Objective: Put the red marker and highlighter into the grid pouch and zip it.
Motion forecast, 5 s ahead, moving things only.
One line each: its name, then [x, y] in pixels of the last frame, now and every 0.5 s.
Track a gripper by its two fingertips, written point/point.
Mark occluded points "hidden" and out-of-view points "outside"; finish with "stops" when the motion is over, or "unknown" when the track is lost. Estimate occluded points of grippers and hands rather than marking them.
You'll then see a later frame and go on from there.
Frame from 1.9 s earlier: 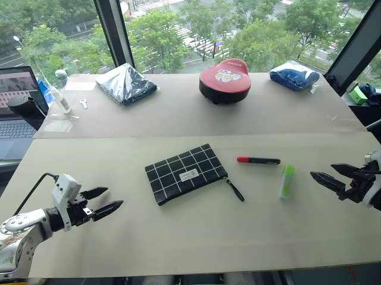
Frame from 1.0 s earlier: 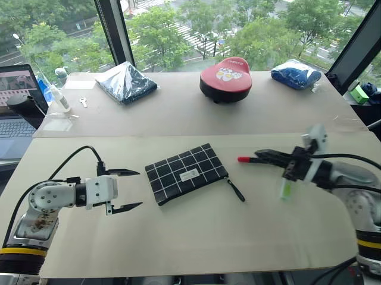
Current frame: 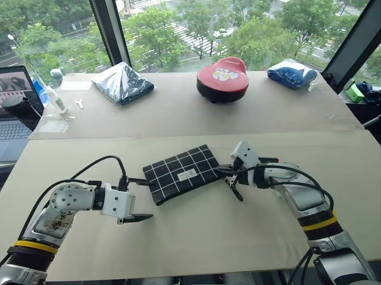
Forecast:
black grid pouch: [186, 174] [186, 174] [187, 168] [187, 163] [193, 154] [196, 148] [199, 148] [198, 147] [196, 138] [191, 143] [196, 149]
left gripper: [155, 184]/[154, 215] [167, 178]/[166, 206] [167, 181]/[167, 191] [167, 178]/[167, 181] [172, 165]/[173, 167] [177, 158]/[177, 161] [179, 157]/[179, 159] [178, 156]/[179, 158] [180, 155]/[181, 157] stops
right gripper: [213, 169]/[216, 167] [213, 170]/[217, 168] [215, 172]/[218, 169] [219, 166]/[224, 162] [233, 167]/[240, 158] [229, 166]/[240, 156] [224, 158]/[235, 150] [221, 156]/[225, 153] [192, 150]/[195, 148] [186, 157]/[188, 155] [180, 171]/[183, 168]

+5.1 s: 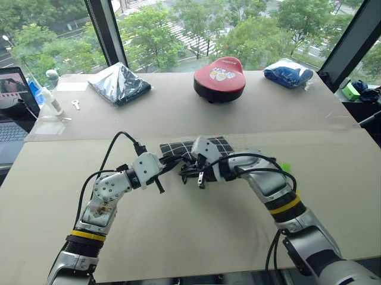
black grid pouch: [198, 150] [201, 150] [203, 148] [209, 147] [209, 147] [207, 147] [206, 146] [207, 146] [207, 147] [205, 149] [201, 154]
green highlighter: [287, 182] [287, 182] [287, 182] [287, 182] [287, 182] [293, 173] [310, 152] [266, 156] [248, 158] [237, 157] [215, 162]
left gripper: [182, 156]/[183, 159] [183, 156]/[184, 158] [184, 156]/[185, 158] [190, 155]/[191, 157] [190, 155]/[191, 157] [188, 155]/[189, 157] [186, 154]/[187, 156] [186, 153]/[187, 156] [187, 154]/[187, 156] [189, 155]/[190, 157] [190, 154]/[190, 157]
right gripper: [178, 173]/[181, 170] [211, 173]/[220, 169] [252, 174]/[270, 167] [280, 175]/[299, 164] [279, 177]/[294, 169] [284, 171]/[298, 169] [301, 149]/[312, 148] [259, 159]/[266, 151] [241, 163]/[246, 153] [230, 161]/[233, 152] [202, 166]/[204, 158]

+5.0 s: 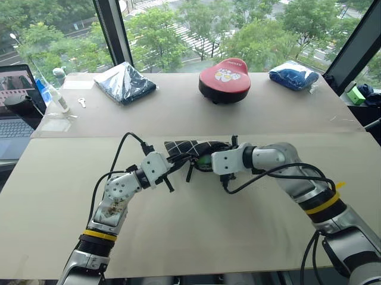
black grid pouch: [201, 154] [204, 148] [208, 147] [208, 148] [206, 147] [206, 147] [207, 147] [210, 147] [208, 149] [204, 145] [207, 146]
red-capped black marker: hidden hidden [258, 160] [258, 160] [258, 160] [259, 157] [259, 153] [255, 155] [232, 155] hidden hidden
right gripper: [202, 166]/[204, 158] [199, 159]/[205, 141] [249, 150]/[254, 129] [251, 161]/[257, 145] [252, 168]/[257, 153] [255, 166]/[259, 154] [258, 159]/[261, 150] [254, 159]/[257, 152] [229, 157]/[230, 152] [192, 153]/[192, 148] [208, 172]/[212, 162]

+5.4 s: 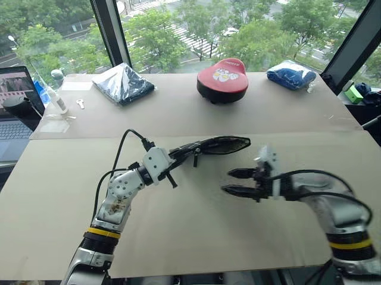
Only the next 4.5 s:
black grid pouch: [210, 147] [212, 148] [211, 148] [213, 148] [215, 149] [218, 149] [219, 150] [222, 155] [220, 162] [220, 166]
left gripper: [190, 151]/[191, 153] [191, 151]/[192, 153] [191, 151]/[192, 153] [192, 150]/[192, 153] [193, 151]/[194, 153] [195, 151]/[196, 153] [198, 152]/[198, 154] [194, 157]/[196, 161] [163, 168]/[172, 180] [139, 171]/[153, 186]
right gripper: [221, 188]/[227, 173] [193, 175]/[202, 163] [186, 164]/[194, 154] [190, 162]/[192, 159] [222, 157]/[224, 155] [252, 155]/[254, 153] [273, 156]/[277, 154] [285, 156]/[292, 151] [289, 166]/[297, 161] [290, 170]/[299, 165]

